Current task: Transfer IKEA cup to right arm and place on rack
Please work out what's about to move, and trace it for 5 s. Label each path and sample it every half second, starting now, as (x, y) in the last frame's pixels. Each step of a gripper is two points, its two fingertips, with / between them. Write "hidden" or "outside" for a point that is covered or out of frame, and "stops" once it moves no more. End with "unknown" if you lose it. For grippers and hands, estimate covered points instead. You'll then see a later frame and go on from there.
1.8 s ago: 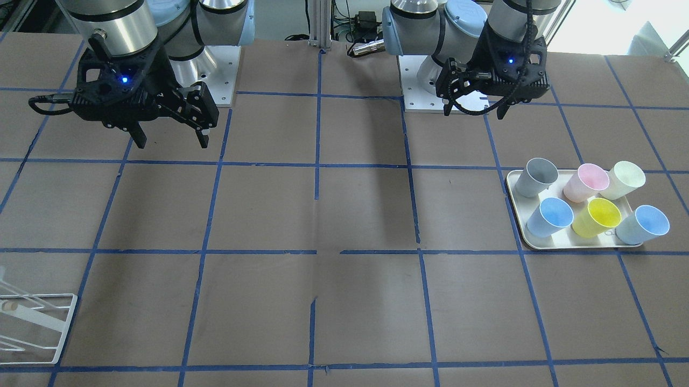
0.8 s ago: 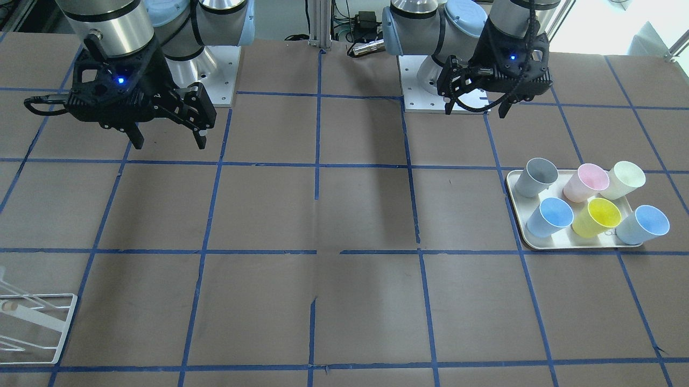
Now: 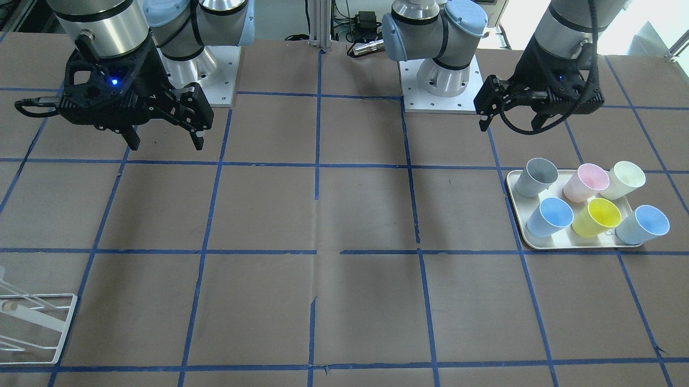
light blue cup: (550, 217) (550, 217) (550, 217) (550, 217) (550, 217) (550, 217) (550, 217) (550, 218) (543, 213) (520, 195) (492, 175)
robot's left gripper: (532, 131)/(485, 130) (579, 149)/(532, 144) (607, 177)/(561, 166) (609, 200)/(568, 187) (594, 214)/(558, 202) (587, 221)/(555, 210) (581, 226)/(552, 215) (569, 226)/(555, 221) (570, 225)/(569, 224) (580, 216)/(579, 215) (510, 178)/(509, 177)
robot's right gripper: (198, 147)/(140, 147) (198, 146)/(140, 146) (197, 145)/(139, 145) (197, 144)/(138, 144) (197, 140)/(139, 140) (200, 139)/(141, 140) (197, 141)/(139, 141) (194, 141)/(135, 141) (194, 140)/(135, 139) (176, 143)/(116, 142) (100, 146)/(37, 150)

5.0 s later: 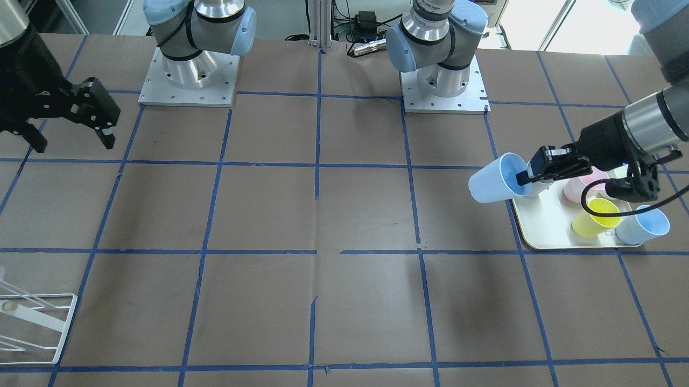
light blue cup: (500, 178) (416, 140) (337, 105) (314, 113) (296, 105) (279, 97) (264, 91) (262, 91) stops
robot's left gripper: (518, 183)/(517, 183) (432, 135)/(431, 135) (353, 111)/(353, 111) (329, 118)/(329, 118) (301, 107)/(301, 106) (283, 101)/(283, 101) (276, 99)/(276, 99) (275, 99)/(275, 99) (274, 99)/(274, 98) (274, 96)/(274, 96) (274, 93)/(274, 93)
robot's right gripper: (109, 146)/(46, 149) (47, 149)/outside (61, 142)/(35, 155) (91, 120)/(87, 134) (117, 110)/(127, 117) (157, 117)/(166, 105) (196, 114)/(198, 91) (219, 113)/(219, 87) (236, 110)/(234, 83) (257, 104)/(250, 78) (258, 103)/(251, 79)

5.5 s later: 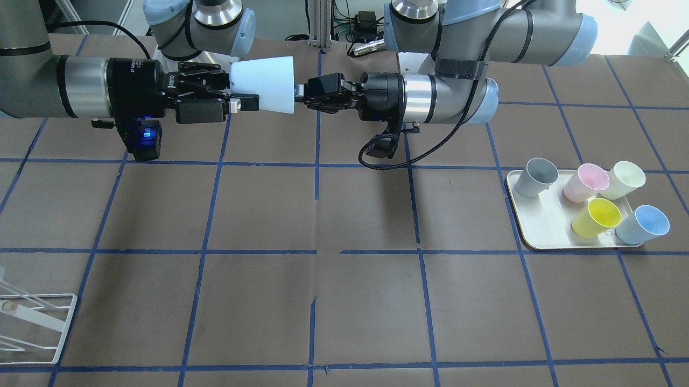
light blue cup: (264, 85) (265, 86) (244, 105) (222, 126) (199, 148) (138, 186) (79, 221) (20, 256) (14, 269) (18, 278) (20, 282)
robot's left gripper: (274, 93)/(274, 93) (277, 98)/(275, 90) (298, 109)/(296, 95) (343, 119)/(333, 105) (430, 160)/(397, 152) (520, 153)/(473, 154) (514, 127)/(465, 128) (494, 124)/(446, 122) stops
robot's right gripper: (259, 102)/(254, 83) (257, 102)/(252, 84) (250, 111)/(246, 95) (235, 130)/(225, 119) (200, 150)/(180, 143) (134, 193)/(103, 185) (67, 237)/(26, 232) (14, 253)/outside outside (13, 281)/outside (20, 284)/outside

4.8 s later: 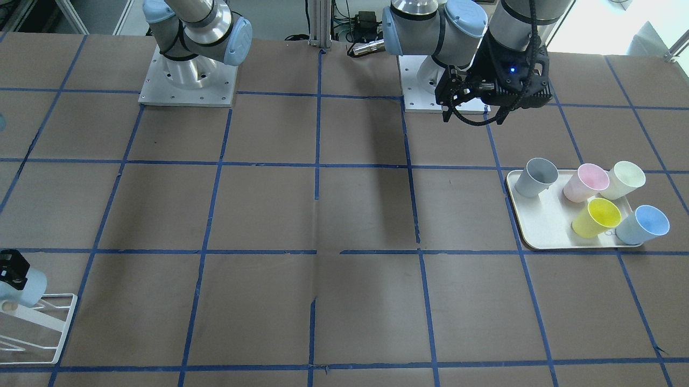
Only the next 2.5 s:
robot's right gripper: (19, 284)/outside (22, 279)/outside (38, 248)/outside (122, 185)/(59, 188) (172, 129)/(111, 131) (187, 134)/(127, 134)

